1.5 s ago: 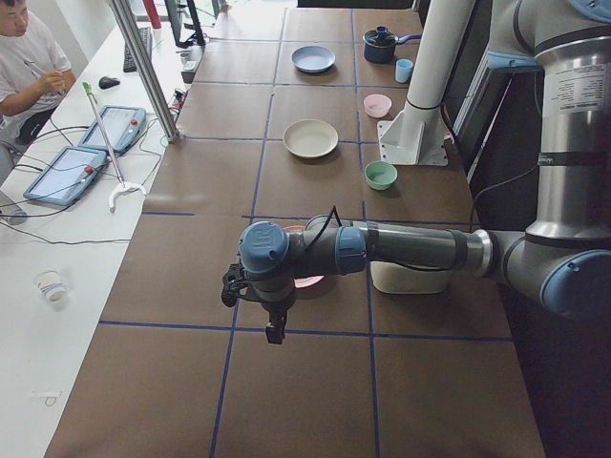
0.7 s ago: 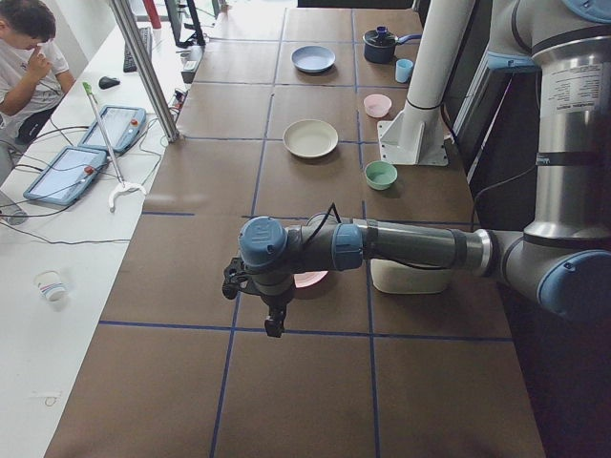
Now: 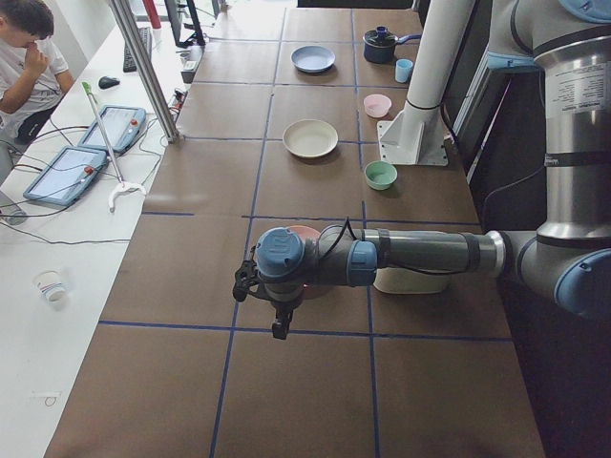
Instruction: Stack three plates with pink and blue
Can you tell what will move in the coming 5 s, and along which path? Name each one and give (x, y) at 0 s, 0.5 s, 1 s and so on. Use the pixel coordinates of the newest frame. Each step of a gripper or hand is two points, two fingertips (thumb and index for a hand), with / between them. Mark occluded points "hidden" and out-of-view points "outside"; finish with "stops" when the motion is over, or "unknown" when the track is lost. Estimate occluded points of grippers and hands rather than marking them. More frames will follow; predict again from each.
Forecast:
pink plate: (299, 256) (299, 256) (299, 256) (298, 253) (297, 249) (297, 237) (304, 196) (310, 155) (313, 132) stops
hand on the left: (37, 51)/(34, 42) (37, 52)/(35, 45) (37, 54)/(36, 47) (48, 61)/(49, 58) (61, 70)/(66, 71) (72, 77)/(79, 81) stops
robot's left gripper: (286, 331)/(295, 296) (290, 317)/(297, 285) (292, 310)/(296, 280) (294, 300)/(296, 273) (295, 295)/(297, 273) (293, 275)/(293, 272) (284, 201)/(284, 200) (307, 154)/(308, 153) (313, 152)/(313, 151) (304, 159)/(307, 142) (299, 160)/(302, 139)
robot's right gripper: (309, 6)/outside (308, 10)/(307, 3) (308, 11)/(306, 4) (307, 12)/(306, 5) (308, 12)/(306, 5) (308, 12)/(306, 5) (307, 12)/(306, 6) (307, 13)/(305, 7) (307, 14)/(305, 8) (307, 18)/(305, 12) (311, 34)/(309, 28)

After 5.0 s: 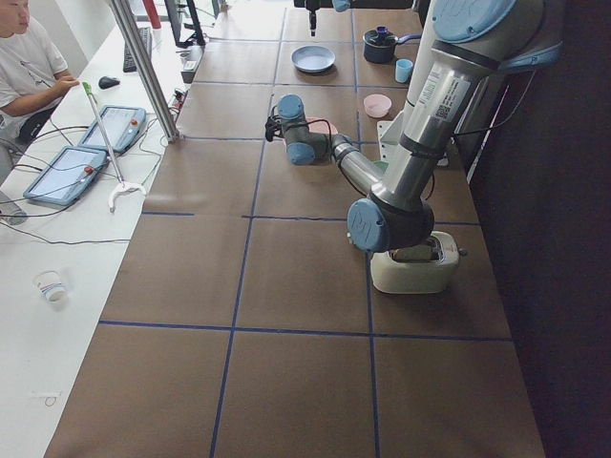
blue plate: (313, 58) (313, 58) (312, 61) (310, 69) (308, 78) (310, 100) (313, 123) (313, 133) stops
hand on the left: (72, 78)/(79, 81) (72, 78)/(79, 81) (70, 82)/(77, 85) (65, 93)/(71, 97) (60, 104)/(65, 108) (56, 110)/(60, 115) (53, 116)/(55, 122) stops
hand on the right: (59, 85)/(54, 92) (59, 85)/(54, 92) (60, 86)/(55, 93) (61, 89)/(58, 97) (63, 92)/(60, 100) (64, 91)/(61, 98) (65, 89)/(62, 96) (65, 88)/(62, 95) (66, 88)/(63, 95) (59, 81)/(54, 87) (35, 54)/(27, 56)
robot's left gripper: (299, 160)/(302, 138) (299, 158)/(302, 136) (299, 157)/(301, 135) (299, 155)/(302, 134) (300, 154)/(302, 132) (292, 154)/(294, 131) (288, 154)/(290, 131) (288, 154)/(290, 131) (286, 156)/(288, 133) (270, 191)/(274, 168) (243, 246)/(256, 223)
robot's right gripper: (311, 36)/(309, 30) (310, 52)/(310, 47) (312, 55)/(311, 50) (310, 55)/(310, 55) (303, 75)/(303, 75) (304, 100)/(304, 100) (312, 117)/(312, 117) (312, 121)/(312, 121) (306, 116)/(307, 112) (291, 77)/(294, 72) (292, 45)/(292, 38)

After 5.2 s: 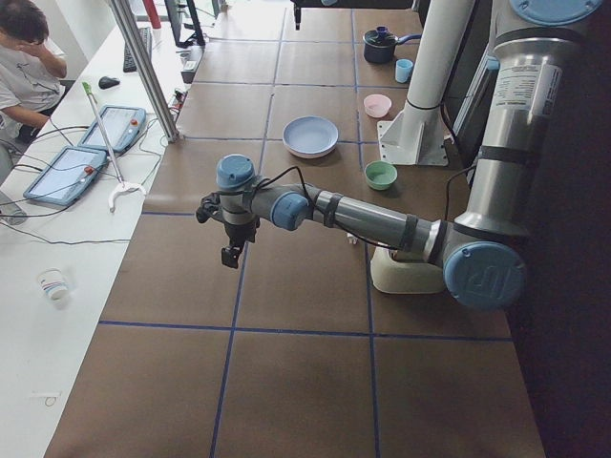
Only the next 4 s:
robot's left gripper: (237, 267)/(252, 243) (248, 301)/(262, 271) (255, 310)/(268, 277) (263, 324)/(272, 289) (277, 341)/(282, 304) (278, 347)/(282, 311) (286, 338)/(291, 302) (283, 342)/(289, 306) (281, 346)/(287, 310)
robot's right gripper: (295, 34)/(294, 26) (302, 14)/(300, 7) (303, 13)/(302, 5) (304, 15)/(303, 7) (302, 17)/(301, 10) (302, 19)/(300, 12) (298, 19)/(297, 12) (294, 17)/(292, 10) (293, 14)/(292, 7)

